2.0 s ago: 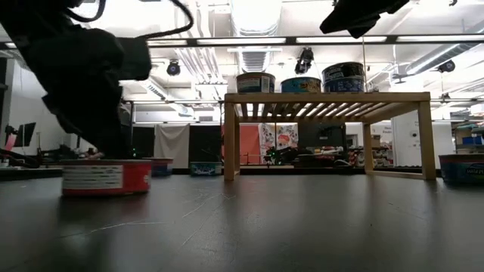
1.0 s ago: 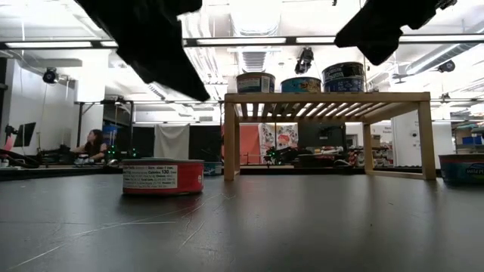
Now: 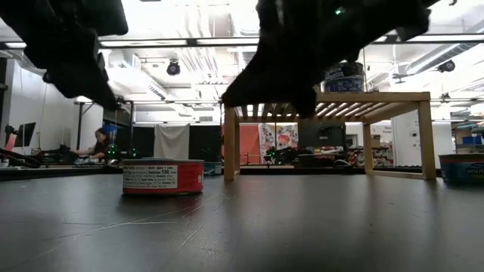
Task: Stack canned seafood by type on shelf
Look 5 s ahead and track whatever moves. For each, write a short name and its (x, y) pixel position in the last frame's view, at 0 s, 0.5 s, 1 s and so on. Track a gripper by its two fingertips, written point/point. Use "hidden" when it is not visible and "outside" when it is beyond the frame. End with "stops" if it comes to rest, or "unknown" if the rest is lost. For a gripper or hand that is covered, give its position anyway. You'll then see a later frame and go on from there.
red seafood can: (163, 177) (163, 177) (163, 177) (163, 177) (167, 177) (168, 177) (169, 177) (195, 154) (204, 154) (201, 155) (197, 155)
left gripper: (119, 107)/(114, 110) (126, 116)/(120, 119) (137, 60)/(124, 87) (143, 101)/(134, 111) (144, 96)/(138, 125) (143, 97)/(134, 131) (142, 131)/(132, 162) (152, 125)/(142, 157) (163, 113)/(155, 139) (166, 122)/(157, 139) (169, 130)/(159, 139)
right gripper: (222, 97)/(227, 106) (206, 120)/(212, 128) (188, 141)/(192, 148) (193, 152)/(198, 159) (196, 153)/(202, 159) (195, 153)/(201, 159) (198, 156)/(204, 160) (215, 175)/(220, 179) (215, 176)/(223, 181) (206, 144)/(220, 151) (197, 112)/(217, 122)

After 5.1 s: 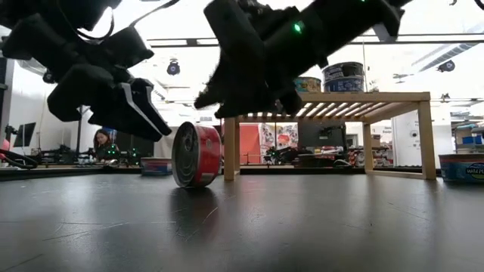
red seafood can: (197, 155) (201, 156) (203, 153) (240, 70) (277, 12) (299, 32) (320, 67) (324, 79) hidden hidden hidden
left gripper: (170, 132)/(160, 139) (178, 124)/(168, 126) (184, 119)/(180, 122) (192, 103)/(188, 106) (198, 89)/(194, 94) stops
right gripper: (195, 105)/(216, 116) (182, 132)/(226, 144) (194, 139)/(225, 139) (237, 54)/(260, 57) (276, 0)/(290, 7) (291, 25)/(306, 34) (302, 67)/(322, 74) (308, 76)/(325, 87) (314, 78)/(329, 89) (326, 79)/(333, 90) (325, 79)/(333, 90)

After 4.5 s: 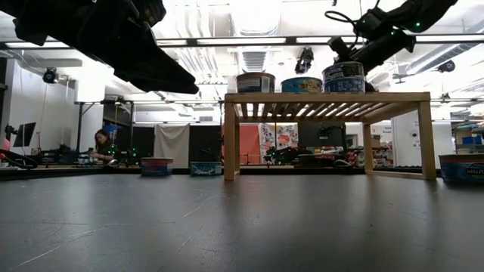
left gripper: (199, 88)/(197, 93) (199, 88)/(197, 93) (199, 88)/(197, 93) (200, 86)/(197, 91) (201, 84)/(197, 89) (203, 80)/(200, 85) (205, 76)/(202, 81) (206, 73)/(203, 79) (206, 73)/(203, 79) (206, 72)/(203, 78) (191, 48)/(197, 71)
right gripper: (326, 79)/(333, 90) (325, 79)/(333, 90) (325, 76)/(342, 90) (327, 77)/(340, 87) (329, 78)/(339, 84) (326, 79)/(335, 84) (324, 81)/(331, 84) (321, 81)/(327, 84) (318, 81)/(324, 84) (319, 76)/(324, 79) (307, 30)/(311, 34)

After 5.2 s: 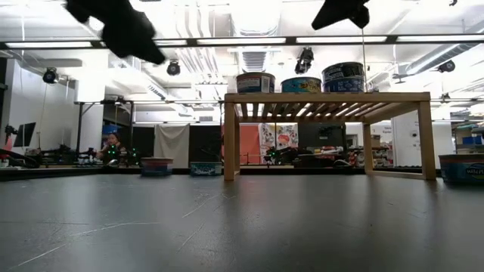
blue can with pink stripe: hidden hidden hidden hidden hidden hidden (8, 174) (18, 174) (88, 174) (162, 173) (162, 173)
left gripper: (155, 33)/(165, 60) outside outside outside outside outside (0, 147)/(27, 122) (4, 154)/(25, 140) (78, 156)/(86, 153) (164, 153)/(171, 149) (147, 129)/(149, 128)
right gripper: (312, 25)/(315, 29) (316, 8)/(320, 13) (328, 16)/(332, 21) (334, 23)/(338, 29) (332, 29)/(335, 35) (330, 32)/(334, 38) (330, 33)/(334, 39) (332, 41)/(336, 47) (334, 45)/(338, 51) (332, 29)/(336, 35) (300, 36)/(304, 43)

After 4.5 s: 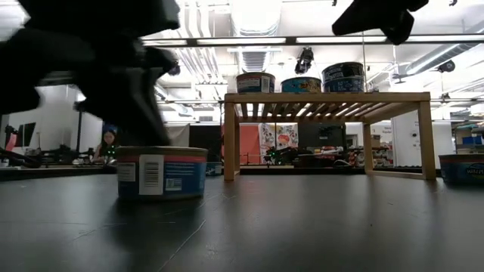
blue can with pink stripe: (162, 173) (162, 173) (162, 173) (162, 173) (162, 173) (162, 173) (162, 173) (153, 172) (154, 169) (175, 159) (190, 152)
left gripper: (164, 153)/(171, 149) (147, 129)/(149, 128) (130, 105)/(127, 107) (125, 91)/(119, 95) (135, 92)/(129, 99) (137, 98)/(135, 113) (133, 98)/(132, 128) (137, 108)/(131, 139) (140, 105)/(132, 135) (140, 100)/(139, 133) (147, 109)/(146, 139)
right gripper: (332, 29)/(336, 35) (300, 36)/(304, 43) (268, 43)/(273, 52) (232, 63)/(238, 73) (197, 102)/(204, 112) (189, 131)/(196, 139) (192, 133)/(198, 140) (184, 140)/(190, 147) (185, 143)/(192, 149) (184, 157)/(191, 165) (182, 167)/(189, 176)

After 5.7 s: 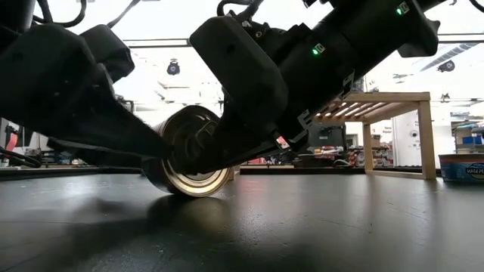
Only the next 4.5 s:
blue can with pink stripe: (188, 151) (194, 152) (191, 146) (183, 136) (175, 125) (153, 83) (128, 11) (130, 0) hidden hidden
left gripper: (172, 152)/(154, 164) (185, 139)/(164, 149) (189, 136)/(168, 143) (185, 134)/(165, 141) (181, 132)/(163, 139) (159, 79)/(143, 104) (131, 0)/(124, 35) (133, 0)/(123, 1) outside outside
right gripper: (180, 165)/(187, 175) (188, 164)/(194, 172) (191, 158)/(197, 166) (192, 147)/(200, 157) (194, 137)/(202, 147) (193, 69)/(201, 79) outside outside outside outside

